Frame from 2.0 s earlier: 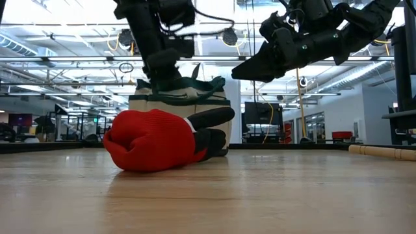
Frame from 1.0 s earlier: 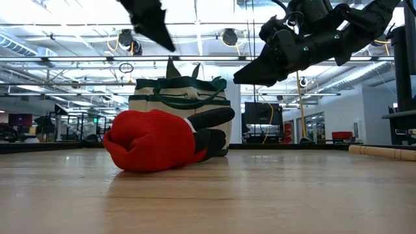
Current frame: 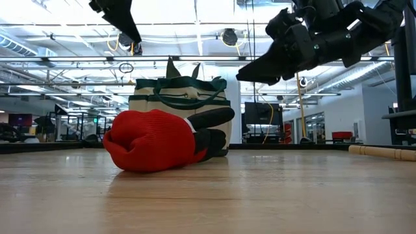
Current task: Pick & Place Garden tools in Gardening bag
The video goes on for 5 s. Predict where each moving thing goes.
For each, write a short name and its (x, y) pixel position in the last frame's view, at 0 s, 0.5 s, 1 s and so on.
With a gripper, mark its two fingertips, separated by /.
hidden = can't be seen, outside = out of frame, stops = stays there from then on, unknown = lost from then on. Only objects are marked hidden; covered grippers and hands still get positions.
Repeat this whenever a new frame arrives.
robot's left gripper: (142, 41)/(142, 41) (124, 49)/(124, 49) (121, 56)/(121, 56) (129, 51)/(129, 51) stops
robot's right gripper: (240, 72)/(238, 77) (257, 50)/(252, 56) (278, 53)/(272, 60) (298, 83)/(294, 88) (309, 84)/(304, 89) (333, 103)/(327, 106) (360, 119)/(355, 121) (378, 126)/(375, 127) (376, 131)/(376, 132) (387, 153)/(386, 153) (389, 155)/(388, 155)

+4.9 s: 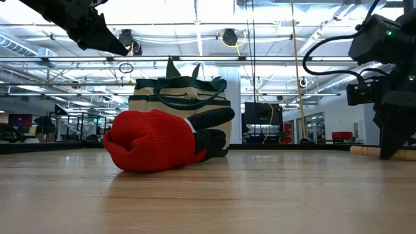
wooden-handled hand rake: (410, 155) (410, 155) (403, 155) (377, 139) (345, 107) (324, 82) (311, 71) (296, 63) (286, 63) (281, 50) (281, 49)
robot's left gripper: (129, 52)/(129, 51) (129, 52)/(129, 51) (129, 52)/(129, 51) (130, 50)/(131, 49) (138, 35)/(138, 34) (160, 23)/(160, 23) (192, 32)/(191, 31) (234, 40)/(231, 42) (242, 34)/(236, 35) (247, 43)/(241, 45) (247, 41)/(241, 43)
robot's right gripper: (389, 155)/(388, 155) (385, 154)/(384, 154) (380, 153)/(379, 153) (345, 130)/(344, 133) (313, 94)/(313, 99) (294, 69)/(294, 76) (281, 70)/(282, 77) (260, 54)/(260, 62) (254, 57)/(254, 65) (250, 42)/(249, 51) (250, 44)/(249, 52)

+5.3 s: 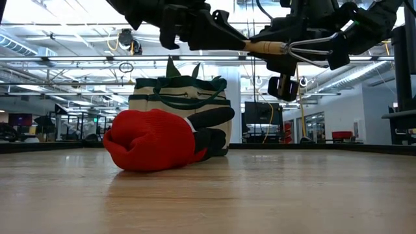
wooden-handled hand rake: (281, 49) (279, 52) (275, 58) (260, 64) (242, 70) (221, 68) (200, 63) (180, 59) (170, 77) (176, 79) hidden
beige and green gardening bag: (180, 116) (180, 116) (180, 116) (180, 116) (180, 116) (180, 116) (180, 116) (180, 116) (180, 116) (182, 117) (192, 118)
robot's left gripper: (248, 40)/(242, 42) (245, 42)/(242, 43) (243, 46)/(240, 47) (235, 66)/(233, 66) (221, 58)/(220, 58) (192, 32)/(192, 30) (170, 46)/(171, 46) (167, 38)/(167, 37) (161, 64)/(161, 64) (176, 75)/(177, 73) (186, 93)/(186, 92)
robot's right gripper: (249, 44)/(248, 53) (248, 45)/(247, 54) (242, 49)/(241, 67) (240, 56)/(239, 73) (242, 62)/(241, 78) (242, 66)/(242, 82) (243, 72)/(243, 87) (246, 77)/(245, 92) (246, 77)/(245, 92) (245, 76)/(245, 91) (242, 76)/(242, 90)

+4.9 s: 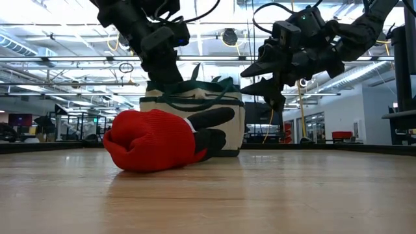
robot's left gripper: (186, 93)/(187, 91) (188, 92)/(188, 90) (186, 93)/(185, 92) (185, 95)/(184, 92) (185, 95)/(185, 93) (186, 94)/(185, 92) (189, 82)/(190, 79) (191, 75)/(191, 71) (204, 51)/(205, 45) (204, 38)/(202, 30) (202, 39)/(202, 33)
robot's right gripper: (242, 76)/(242, 90) (242, 76)/(242, 90) (242, 76)/(242, 90) (242, 76)/(242, 90) (242, 76)/(242, 90) (244, 78)/(243, 91) (250, 72)/(246, 86) (283, 77)/(274, 95) (340, 63)/(317, 88) (382, 113)/(362, 134) outside

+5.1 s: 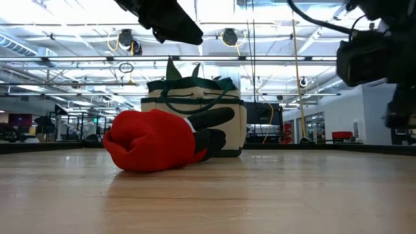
robot's left gripper: (202, 40)/(202, 33) (203, 38)/(201, 35) (204, 40)/(202, 38) (204, 48)/(204, 46) (204, 54)/(204, 53) (203, 55)/(204, 54) (203, 55)/(205, 53) (204, 55)/(205, 52) (207, 50)/(208, 47) stops

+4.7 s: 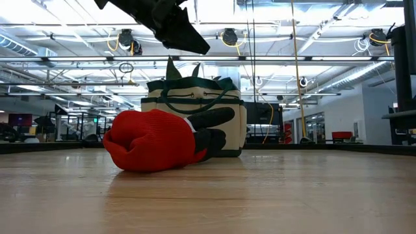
wooden-handled trowel: hidden hidden hidden hidden hidden (413, 162) (393, 156) (347, 143) (288, 98) (242, 50) (220, 25)
robot's left gripper: (207, 50)/(208, 47) (207, 50)/(208, 47) (207, 50)/(208, 47) (207, 50)/(208, 47) (207, 50)/(208, 47) (207, 50)/(208, 47) (207, 50)/(208, 47) (207, 50)/(208, 47) (206, 51)/(208, 49) (195, 50)/(199, 49) (187, 30)/(191, 29)
robot's right gripper: outside outside outside outside outside outside (407, 151)/(400, 153) (345, 139)/(340, 141) (276, 92)/(273, 93) (242, 45)/(241, 46) (221, 16)/(220, 16)

